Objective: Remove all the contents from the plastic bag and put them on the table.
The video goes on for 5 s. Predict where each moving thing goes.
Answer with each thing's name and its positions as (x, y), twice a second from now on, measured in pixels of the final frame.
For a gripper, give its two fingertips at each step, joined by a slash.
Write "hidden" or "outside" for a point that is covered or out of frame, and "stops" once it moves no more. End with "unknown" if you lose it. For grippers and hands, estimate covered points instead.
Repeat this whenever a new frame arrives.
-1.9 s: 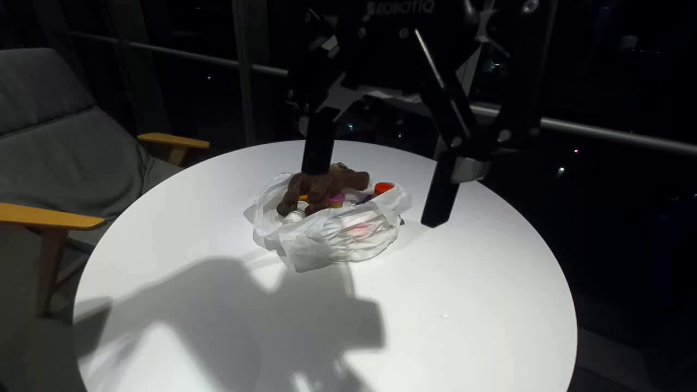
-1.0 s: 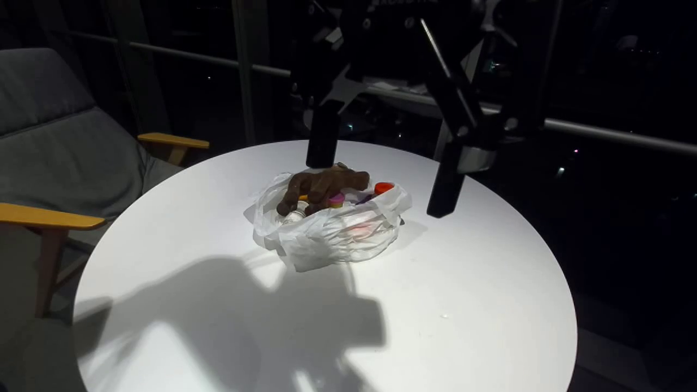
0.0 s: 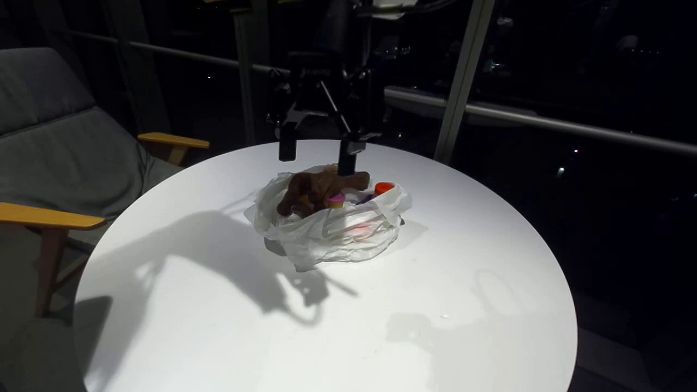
brown plush moose: (322, 188) (322, 188) (321, 189) (319, 191) (320, 189) (337, 168) (352, 188) (373, 258) (396, 294) (405, 299) (405, 299)
gripper: (347, 176)/(292, 162) (336, 185)/(305, 169) (342, 188)/(316, 173) (337, 192)/(318, 178) (324, 185)/(318, 180) (338, 151)/(336, 149) (354, 171)/(351, 169) (374, 258)/(371, 256) (408, 265)/(388, 254) (387, 186)/(355, 173) (363, 192)/(330, 181)

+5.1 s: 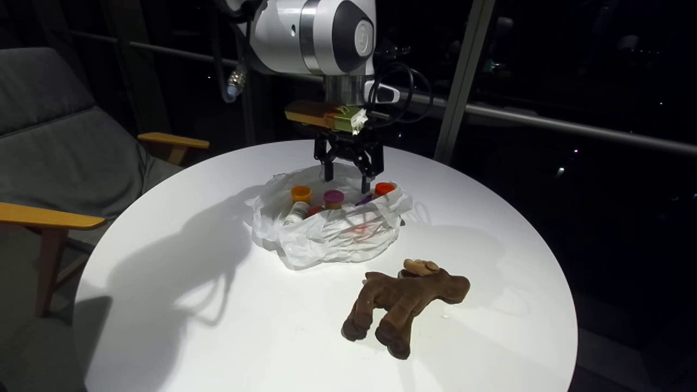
spice jar with red cap: (381, 204) (381, 204) (381, 204) (381, 204) (377, 203) (373, 196) (374, 175) (392, 160) (392, 201) (377, 247) (378, 255)
gripper: (365, 193)/(331, 182) (376, 196)/(342, 184) (381, 199)/(348, 185) (389, 200)/(358, 186) (388, 201)/(367, 190) (387, 197)/(371, 190) (384, 169)/(369, 162) (408, 137)/(392, 130) (408, 200)/(390, 190) (386, 242)/(371, 228) (389, 252)/(374, 237)

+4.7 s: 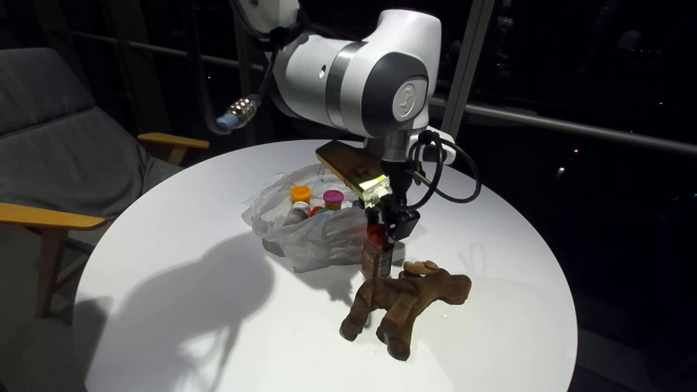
gripper: (387, 249)/(372, 235) (390, 252)/(375, 238) (393, 257)/(372, 237) (386, 214)/(355, 193) (334, 189)/(301, 177) (340, 193)/(307, 185) (360, 197)/(328, 187) (357, 201)/(331, 186) (345, 206)/(323, 190) (346, 203)/(334, 194) (357, 203)/(346, 194)

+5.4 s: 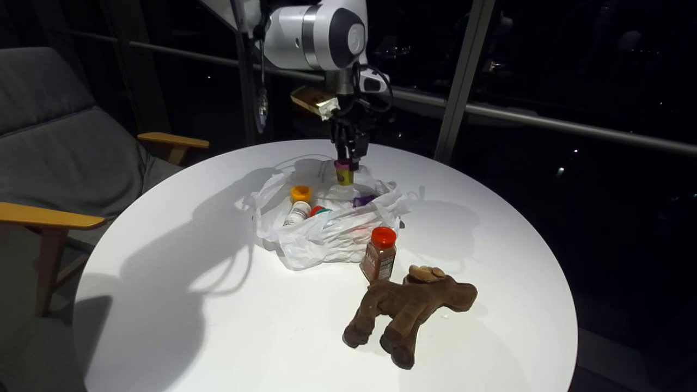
yellow tub with purple lid: (344, 172) (276, 179) (217, 202) (204, 210) stops
gripper: (355, 171)/(344, 164) (294, 170)/(282, 164) (223, 201)/(210, 194) (219, 206)/(205, 199) (224, 202)/(201, 191) (265, 186)/(232, 181) (310, 192)/(272, 194) (322, 193)/(283, 193) (322, 200)/(284, 198) (318, 201)/(282, 199) (322, 197)/(286, 196)

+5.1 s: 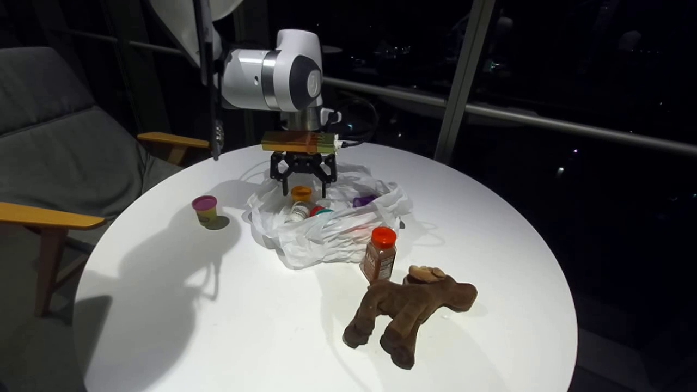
yellow tub with orange lid: (302, 198) (303, 198) (307, 196) (316, 191) (308, 178) (254, 185) (198, 233) (195, 229) (204, 227) (208, 233) (208, 233)
gripper: (323, 197)/(288, 195) (321, 199)/(290, 196) (315, 197)/(296, 195) (329, 191)/(310, 190) (321, 175)/(302, 175) (264, 180)/(244, 180) (208, 230)/(187, 228) (206, 228)/(186, 222) (217, 226)/(198, 220) (231, 216)/(197, 206) (273, 195)/(240, 185)

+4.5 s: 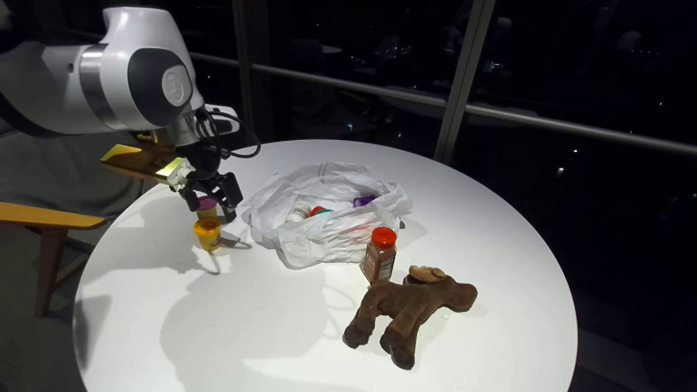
small white bottle: (296, 215) (296, 215) (296, 215) (296, 215) (296, 215) (296, 215) (296, 215) (296, 216) (296, 217) (297, 213) (291, 193)
gripper: (230, 217)/(196, 208) (270, 195)/(236, 185) (298, 206)/(263, 195) (306, 213)/(274, 201) (312, 215)/(281, 204) (310, 210)/(279, 200) (303, 210)/(272, 201) (307, 220)/(276, 210) (305, 229)/(283, 221) (307, 222)/(290, 216) (302, 198)/(283, 193)

